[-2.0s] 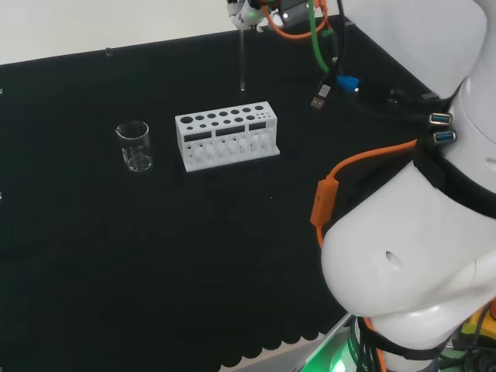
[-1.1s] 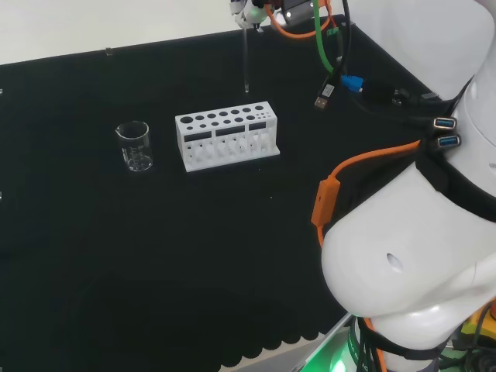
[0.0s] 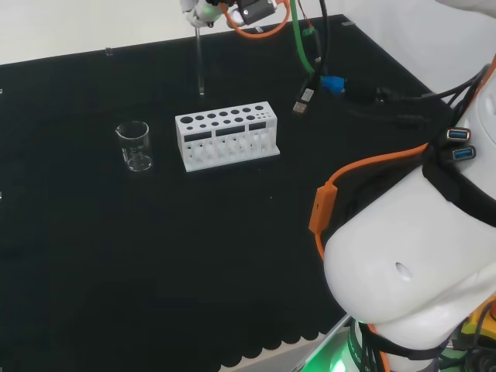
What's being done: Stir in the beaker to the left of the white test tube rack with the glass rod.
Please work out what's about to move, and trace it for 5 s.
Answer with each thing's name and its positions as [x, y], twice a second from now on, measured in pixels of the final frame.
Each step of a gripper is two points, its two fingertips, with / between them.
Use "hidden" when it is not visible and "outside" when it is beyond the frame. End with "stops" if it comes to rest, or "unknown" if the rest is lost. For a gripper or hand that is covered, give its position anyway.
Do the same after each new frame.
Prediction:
glass rod: [199, 49] [174, 48] [145, 48] [126, 52] [118, 66] [119, 76] [127, 86] [131, 102] [126, 115] [121, 115] [128, 106]
robot gripper: [201, 25]/[193, 21] [174, 23]/[166, 19] [143, 23]/[136, 19] [123, 28]/[115, 24] [114, 43]/[106, 39] [115, 54]/[107, 50] [124, 65]/[115, 61] [129, 81]/[120, 77] [126, 96]/[117, 91] [118, 97]/[110, 92] [127, 86]/[119, 82]

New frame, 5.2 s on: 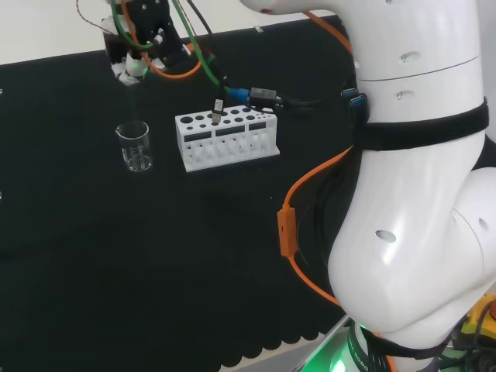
glass rod: [131, 102] [135, 104] [138, 107] [129, 114] [122, 116] [126, 107] [129, 100] [132, 102] [134, 105] [130, 107] [121, 109]
robot gripper: [131, 82]/[122, 77] [135, 85]/[126, 80] [138, 87]/[129, 82] [126, 96]/[118, 91] [119, 97]/[111, 93] [123, 87]/[115, 82] [128, 79]/[119, 74] [131, 82]/[123, 77] [134, 85]/[126, 80] [130, 87]/[121, 83] [119, 89]/[111, 84]

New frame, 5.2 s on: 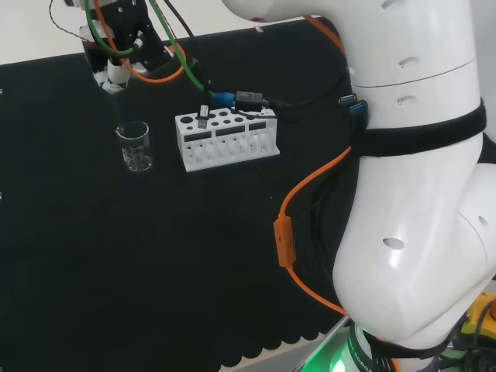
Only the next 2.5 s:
glass rod: [118, 109] [127, 99] [139, 101] [130, 106] [125, 109] [121, 110]
robot gripper: [115, 90]/[107, 85] [126, 78]/[117, 74] [139, 80]/[131, 75] [130, 86]/[122, 81] [123, 89]/[115, 85] [119, 91]/[110, 86]

